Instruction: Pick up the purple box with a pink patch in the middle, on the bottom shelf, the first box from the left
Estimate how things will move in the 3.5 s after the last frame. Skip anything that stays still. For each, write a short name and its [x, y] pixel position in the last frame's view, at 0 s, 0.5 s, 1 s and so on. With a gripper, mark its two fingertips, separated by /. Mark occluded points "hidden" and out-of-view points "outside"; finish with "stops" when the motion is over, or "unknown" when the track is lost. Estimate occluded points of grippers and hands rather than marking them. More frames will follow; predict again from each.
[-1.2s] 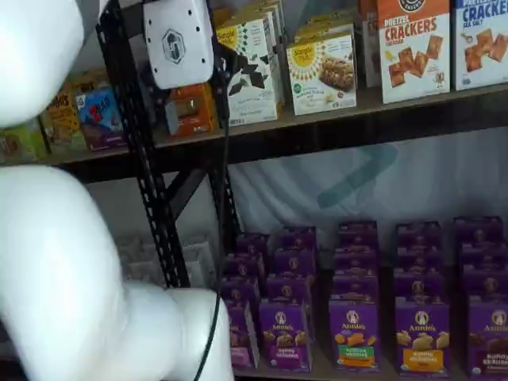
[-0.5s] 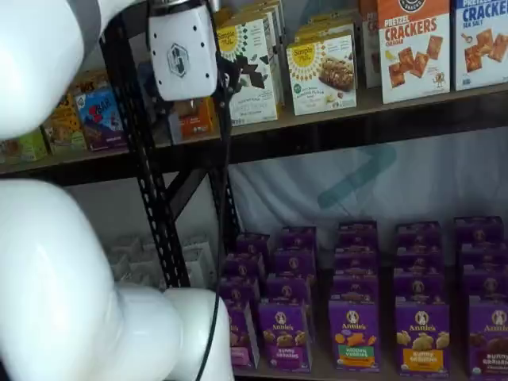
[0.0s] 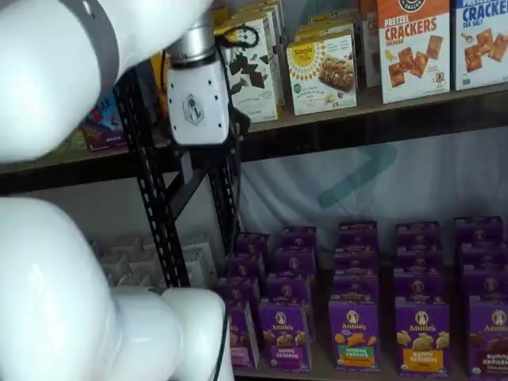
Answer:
gripper: [189, 176]/[232, 177] [203, 220]/[243, 220] [213, 265]/[249, 265] [219, 300]/[253, 301] [225, 324]/[257, 325] [220, 332]/[252, 335] [222, 327]/[251, 329] [227, 317]/[255, 319]

